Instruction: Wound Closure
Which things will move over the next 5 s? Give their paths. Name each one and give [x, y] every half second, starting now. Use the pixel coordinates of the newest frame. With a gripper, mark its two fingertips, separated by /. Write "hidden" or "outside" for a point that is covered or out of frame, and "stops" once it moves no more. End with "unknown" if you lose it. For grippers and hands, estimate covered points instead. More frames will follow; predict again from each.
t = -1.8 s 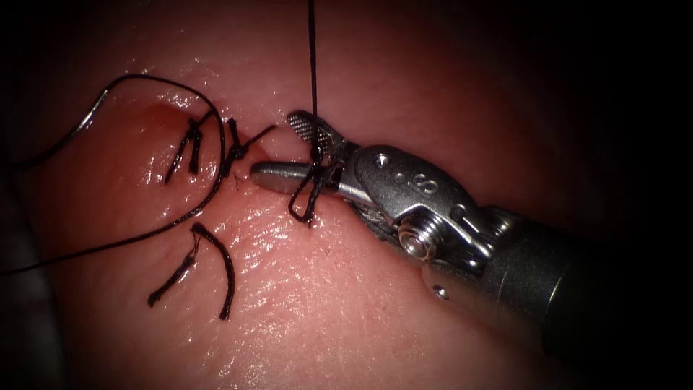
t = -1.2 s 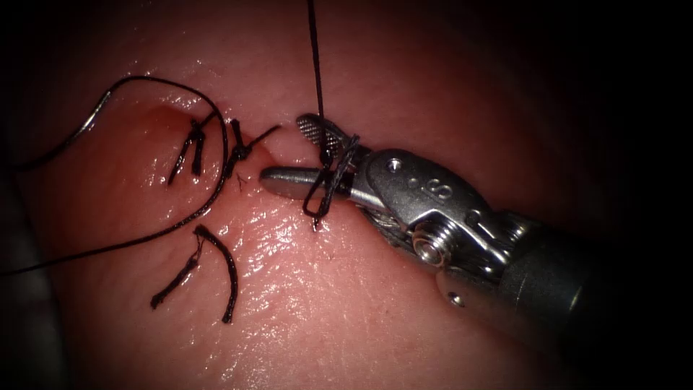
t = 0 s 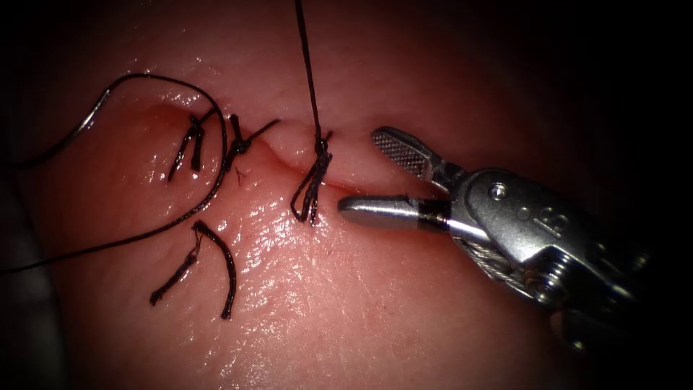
knotted black suture with tail: [312, 186] [314, 191] [314, 193] [314, 194] [313, 197] [312, 200] [311, 204] [314, 220] stops
right gripper: [374, 133]/[338, 207] [376, 71]/[338, 148] [324, 52]/[281, 127] [296, 74]/[261, 152] [275, 85]/[247, 151] [259, 87]/[237, 135] [243, 89]/[227, 118] [246, 97]/[240, 111] [350, 77]/[331, 120] [500, 65]/[471, 131] [606, 71]/[585, 129]

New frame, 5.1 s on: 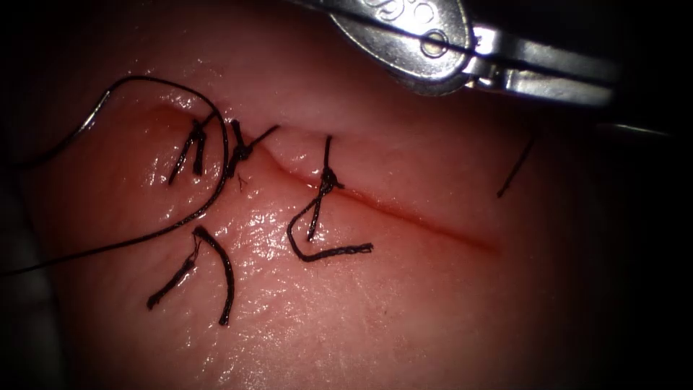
long black suture thread: [224, 128] [224, 128] [236, 116] [238, 118] [247, 123] [221, 172] [200, 254] [173, 225] [146, 179] [141, 179] [141, 173]
left gripper: [616, 74]/[610, 96] [639, 85]/[636, 92] [571, 92]/[569, 100] [538, 78]/[552, 126] [516, 52]/[555, 171] [461, 96]/[498, 255] [486, 237]/[530, 384] [383, 377]/[417, 389] [258, 331]/[254, 389] [261, 180]/[254, 353] [331, 170]/[344, 315]
right gripper: [617, 70]/[597, 127] [627, 69]/[605, 126] [615, 68]/[593, 127] [605, 68]/[581, 128] [603, 69]/[578, 130] [603, 69]/[578, 130] [599, 71]/[573, 132] [583, 79]/[551, 145] [567, 83]/[535, 151] [567, 83]/[535, 152] [560, 89]/[528, 158]

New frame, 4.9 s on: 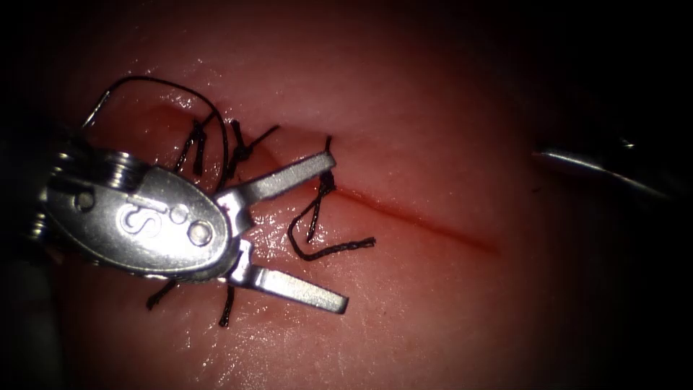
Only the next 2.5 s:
left gripper: [332, 159]/[345, 305] [326, 213]/[338, 354] [349, 197]/[368, 330] [363, 210]/[376, 318] [374, 225]/[382, 298] [378, 244]/[379, 260]
right gripper: [565, 86]/[534, 154] [537, 104]/[505, 173] [506, 130]/[476, 211] [503, 132]/[473, 214] [500, 135]/[471, 217] [498, 140]/[469, 220]

